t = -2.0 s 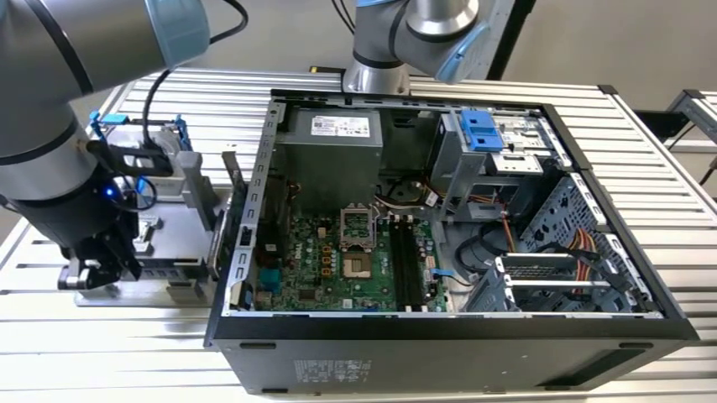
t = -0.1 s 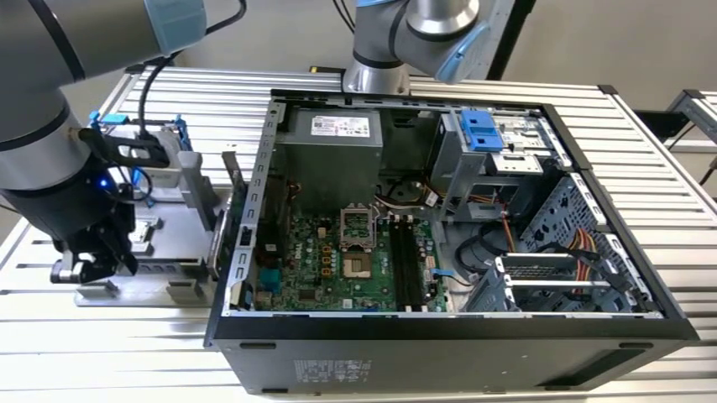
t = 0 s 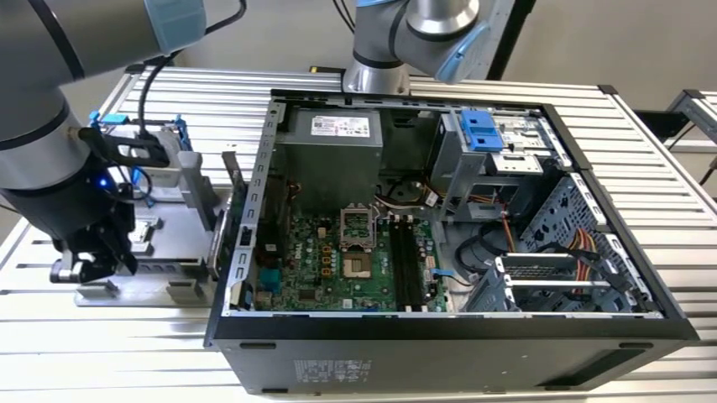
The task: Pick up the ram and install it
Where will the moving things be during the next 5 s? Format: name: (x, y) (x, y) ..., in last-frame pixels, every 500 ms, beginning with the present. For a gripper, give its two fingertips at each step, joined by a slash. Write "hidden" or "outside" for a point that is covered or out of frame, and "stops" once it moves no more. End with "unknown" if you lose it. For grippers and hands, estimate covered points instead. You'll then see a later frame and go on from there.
RAM stick: (130, 269) (129, 268) (128, 266) (126, 265) (126, 264) (125, 262) (124, 261) stops
gripper: (126, 270)/(126, 270) (125, 268)/(125, 268) (124, 267)/(124, 267) (123, 266)/(123, 266) (122, 265)/(122, 265) (122, 264)/(122, 264) (121, 263)/(121, 263) stops

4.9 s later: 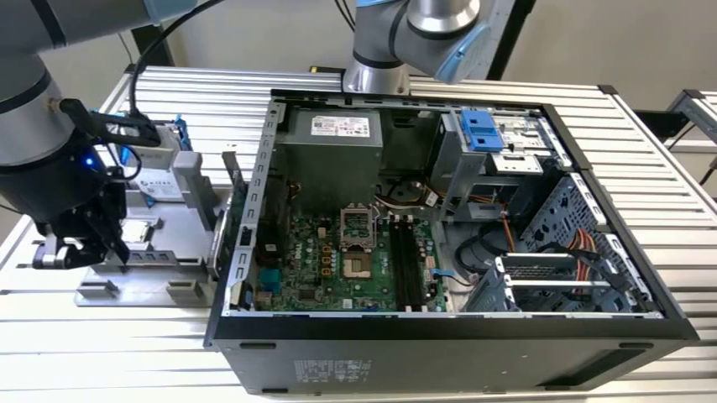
RAM stick: (121, 257) (120, 256) (119, 254) (118, 253) (116, 252) (116, 251) (115, 249) (114, 248) stops
gripper: (117, 258)/(117, 258) (116, 257)/(116, 257) (115, 255)/(115, 255) (114, 254)/(114, 254) (113, 253)/(113, 253) (112, 251)/(112, 251) (111, 250)/(111, 250) (110, 249)/(110, 249) stops

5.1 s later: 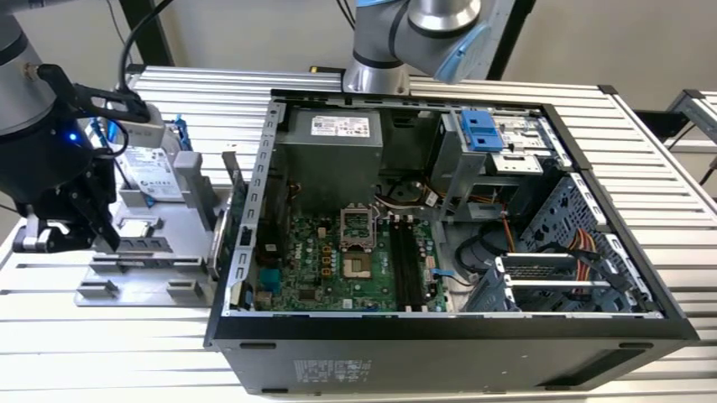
RAM stick: (111, 244) (110, 243) (109, 242) (108, 241) (106, 239) (105, 238) (103, 236) (102, 234) (101, 232) stops
gripper: (107, 245)/(107, 245) (107, 244)/(107, 244) (106, 243)/(106, 243) (105, 242)/(105, 242) (103, 240)/(103, 240) (102, 238)/(102, 238) (101, 236)/(101, 236) (99, 235)/(99, 235) (98, 233)/(98, 233) stops

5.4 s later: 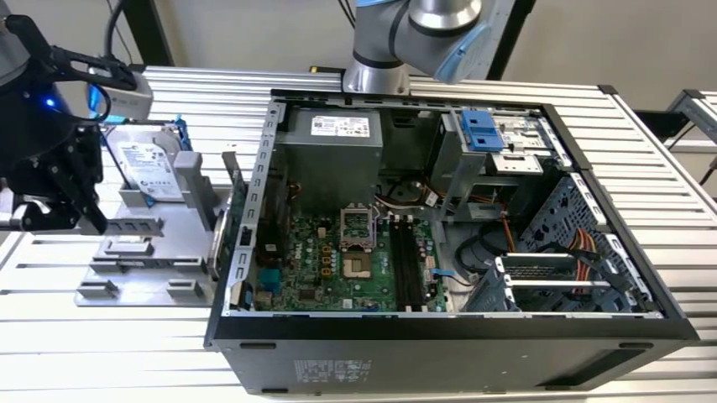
RAM stick: (97, 227) (96, 225) (94, 223) (93, 222) (93, 221) (92, 219) (90, 218) (89, 217) stops
gripper: (94, 228)/(94, 228) (93, 226)/(93, 226) (91, 225)/(91, 225) (90, 223)/(90, 223) (89, 222)/(89, 222) (88, 220)/(88, 220) (87, 219)/(87, 219) stops

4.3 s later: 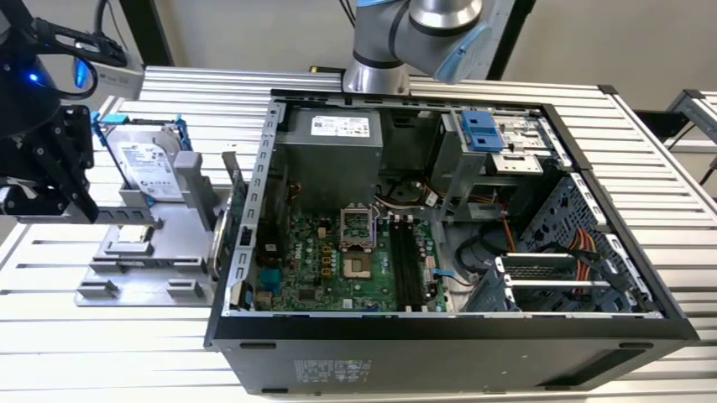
RAM stick: (87, 215) (86, 214) (85, 212) (83, 211) (82, 209) (80, 207) (78, 205) (77, 202) (75, 200) stops
gripper: (85, 216)/(85, 216) (84, 215)/(84, 215) (83, 214)/(83, 214) (81, 212)/(81, 212) (80, 209)/(80, 209) (78, 207)/(78, 207) (76, 205)/(76, 205) (75, 203)/(75, 203) stops

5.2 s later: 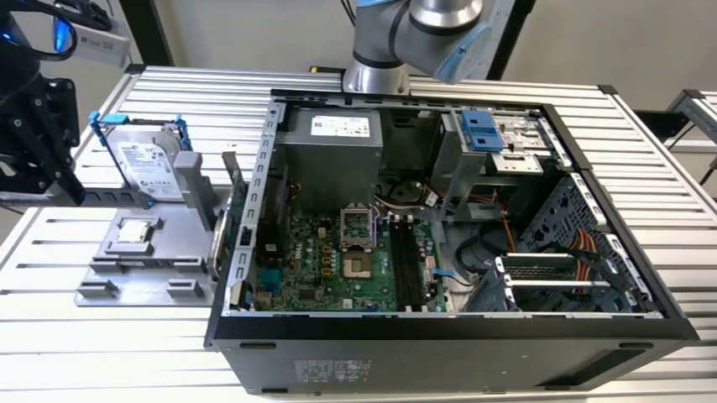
RAM stick: (72, 197) (70, 195) (69, 193) (68, 192) (66, 190) (66, 189) (66, 189) (68, 189) (71, 189) (78, 189) (88, 189)
gripper: (72, 198)/(72, 198) (70, 196)/(70, 196) (68, 194)/(68, 194) (67, 192)/(67, 192) (66, 191)/(66, 191) (65, 190)/(65, 190) (65, 190)/(65, 190) (65, 190)/(65, 190) (73, 190)/(73, 190) (82, 190)/(82, 190) (91, 190)/(91, 190)

